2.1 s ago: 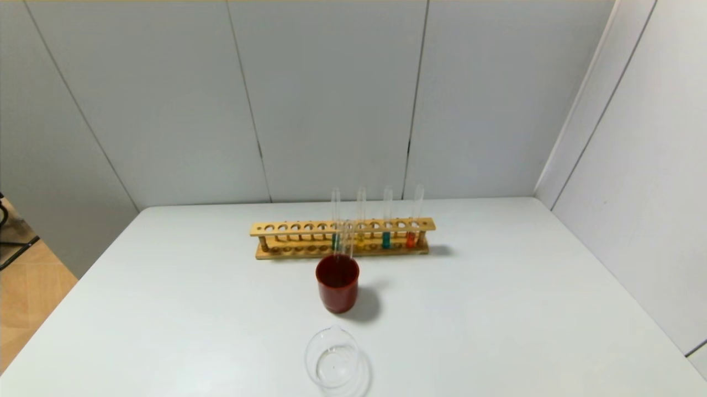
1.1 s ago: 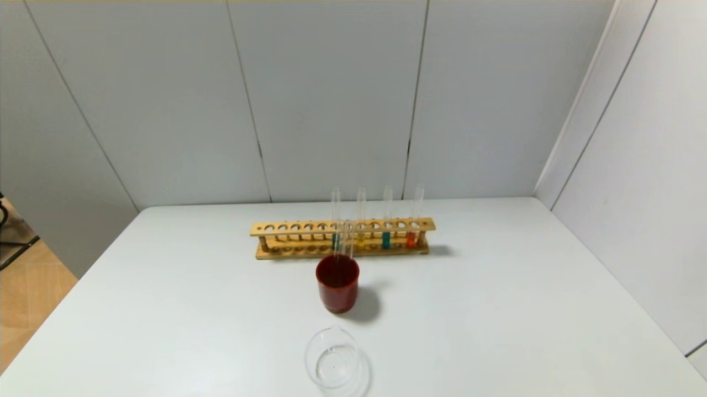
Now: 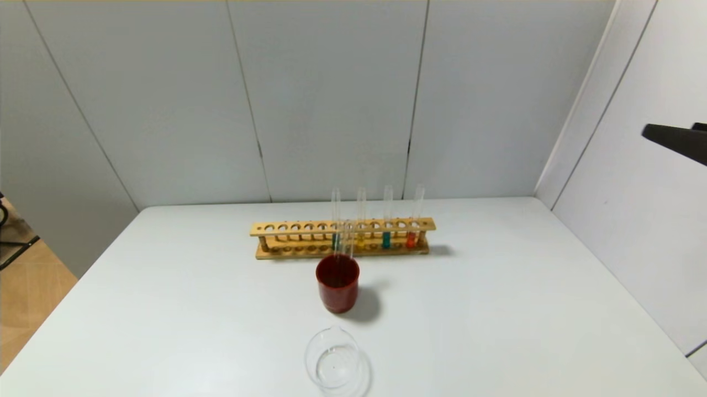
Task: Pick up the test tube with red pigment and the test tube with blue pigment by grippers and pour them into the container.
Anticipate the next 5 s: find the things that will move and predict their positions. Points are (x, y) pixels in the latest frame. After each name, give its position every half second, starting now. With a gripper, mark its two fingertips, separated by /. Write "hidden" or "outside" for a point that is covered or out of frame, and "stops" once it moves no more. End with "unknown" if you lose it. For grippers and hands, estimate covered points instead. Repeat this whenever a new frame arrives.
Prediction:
robot's right gripper: (668, 119)/outside (540, 127)/(584, 128) (468, 172)/(505, 168) (441, 211)/(475, 202) (423, 221)/(456, 211) (409, 207)/(441, 196) (401, 207)/(431, 197) (398, 207)/(428, 198) (404, 202)/(426, 196) (410, 199)/(416, 197) (411, 195)/(416, 193)

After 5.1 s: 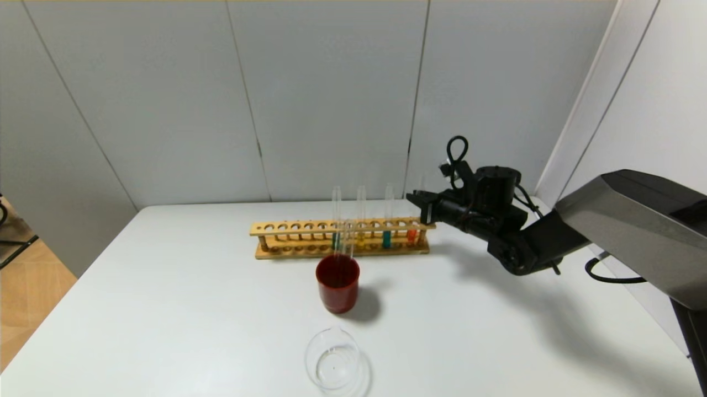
test tube with red pigment: (418, 207) (429, 165) (465, 123) (517, 138) (536, 210) (502, 282) (446, 307) (425, 323) (404, 339) (402, 331) (396, 329)
robot's right gripper: (412, 192)/(417, 190) (422, 144)/(428, 143) (451, 95)/(458, 94) (511, 101)/(518, 100) (532, 185)/(539, 182) (484, 254)/(490, 246) (425, 286)/(431, 276) (374, 310)/(381, 299) (379, 323)/(383, 311) (383, 317)/(386, 305) (380, 316)/(382, 304)

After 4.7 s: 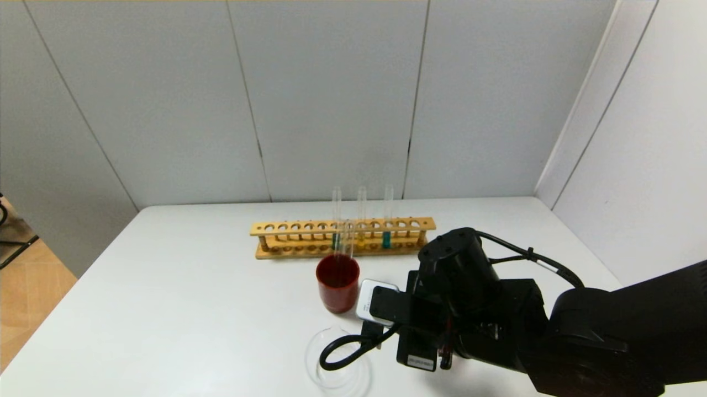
test tube with red pigment: (399, 329) (394, 330) (388, 330) (385, 326) (384, 324) (384, 317) (382, 317) (381, 315) (379, 312) stops
robot's right gripper: (381, 311)/(383, 300) (377, 316)/(378, 305) (372, 319)/(372, 308) (369, 316)/(368, 305) (373, 315)/(371, 305) (369, 314)/(366, 304) stops

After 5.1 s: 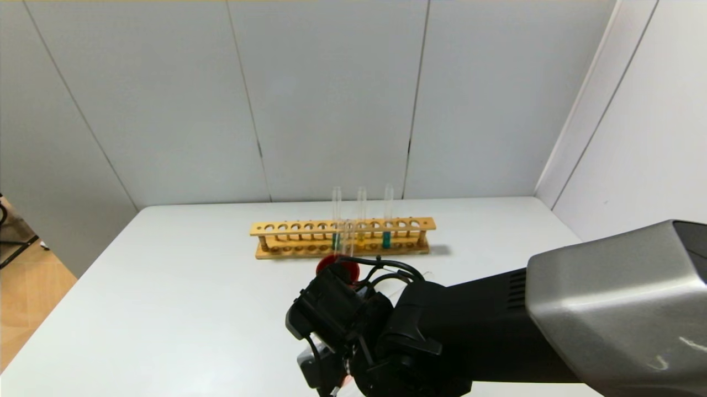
test tube with red pigment: (378, 308) (378, 306) (376, 308) (372, 314) (369, 326) (385, 310) (406, 279) (398, 256) (370, 240) (343, 224) (338, 236)
robot's right gripper: (368, 313)/(363, 304) (367, 315)/(362, 306) (361, 317)/(356, 308) (362, 320)/(358, 310) (337, 322)/(339, 311) (361, 300)/(368, 291) (396, 255)/(406, 251) (389, 226)/(399, 223) (352, 198)/(361, 195) (331, 202)/(340, 199) (331, 216)/(339, 213)

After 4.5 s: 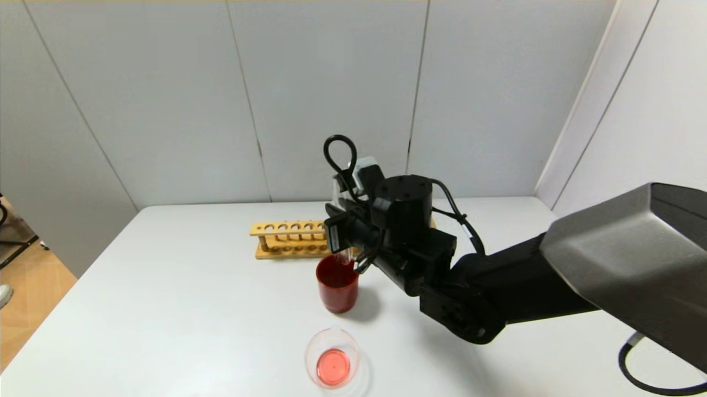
test tube with red pigment: (341, 223) (337, 237) (333, 250) (330, 262) (328, 264) stops
empty clear test tube: (347, 261) hidden hidden hidden hidden (333, 262) stops
robot's right gripper: (331, 202)/(339, 199) (331, 216)/(339, 214) (332, 227)/(340, 224) (329, 235)/(345, 228) (316, 237)/(360, 220) (323, 227)/(370, 210) (354, 223)/(404, 205) (426, 217)/(485, 206) (441, 218)/(499, 210) (418, 192)/(468, 187) (393, 198)/(436, 189)

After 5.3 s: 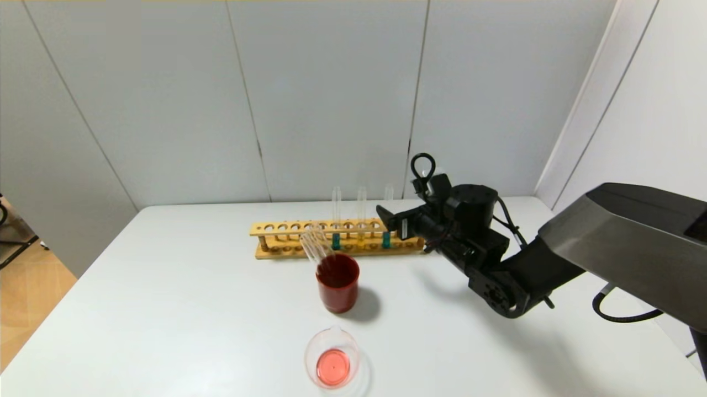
test tube with blue pigment: (388, 217) (388, 217) (388, 217) (388, 217) (389, 217) (396, 195) (403, 170) (431, 140) (465, 155) (475, 219) (452, 286)
robot's right gripper: (381, 203)/(422, 192) (376, 205)/(416, 195) (373, 202)/(412, 192) (375, 203)/(406, 195) (386, 200)/(393, 198) (388, 192)/(394, 191) (397, 158)/(405, 156) (425, 112)/(434, 110) (466, 125)/(476, 122) (467, 213)/(477, 207) (434, 285)/(442, 275)

